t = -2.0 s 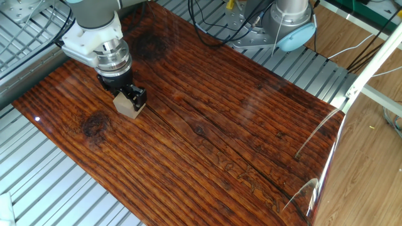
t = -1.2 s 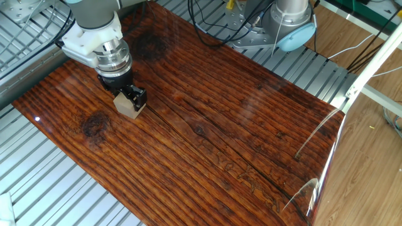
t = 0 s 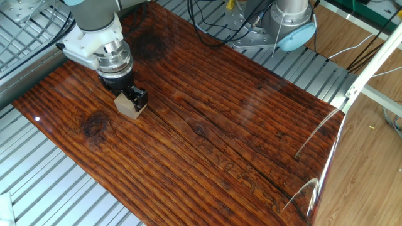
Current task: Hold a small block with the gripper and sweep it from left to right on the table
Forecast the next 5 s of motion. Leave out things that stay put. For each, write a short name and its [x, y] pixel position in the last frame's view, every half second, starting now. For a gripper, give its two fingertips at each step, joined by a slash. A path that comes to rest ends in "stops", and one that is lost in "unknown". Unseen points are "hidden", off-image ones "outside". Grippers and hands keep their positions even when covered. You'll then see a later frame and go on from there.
small wooden block: [131, 106] [131, 106] [131, 106] [132, 107] [138, 110] [135, 111] [132, 112] [131, 113] stops

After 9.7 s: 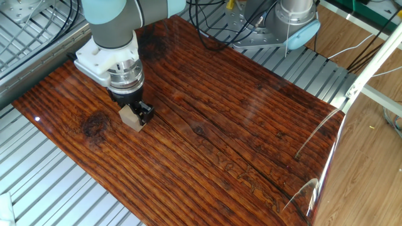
gripper: [136, 119]/[136, 119] [135, 120]/[135, 120] [134, 121]/[134, 121] [135, 122]/[134, 121] [137, 124]/[137, 123] [138, 123]/[138, 123] [139, 124]/[139, 124] [139, 124]/[139, 124] stops

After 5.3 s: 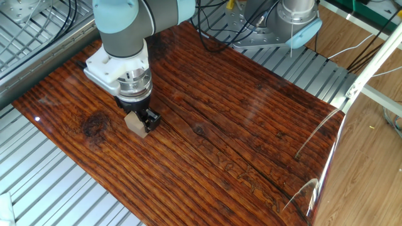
small wooden block: [139, 124] [139, 124] [140, 125] [140, 126] [142, 126] [143, 127] [143, 129] stops
gripper: [143, 127]/[143, 127] [144, 128]/[144, 128] [145, 129]/[145, 128] [146, 129]/[145, 129] [146, 130]/[146, 130] [147, 131]/[147, 131] [148, 132]/[148, 132] [149, 133]/[149, 133] stops

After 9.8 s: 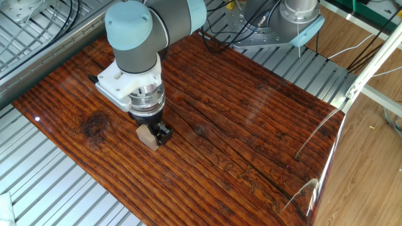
small wooden block: [150, 136] [150, 136] [150, 137] [151, 137] [152, 139] [153, 140] [153, 141] stops
gripper: [155, 139]/[155, 139] [156, 140]/[155, 140] [156, 140]/[156, 140] [157, 141]/[156, 141] [158, 142]/[158, 142] [159, 143]/[159, 143] [160, 144]/[160, 144] [161, 145]/[160, 145] stops

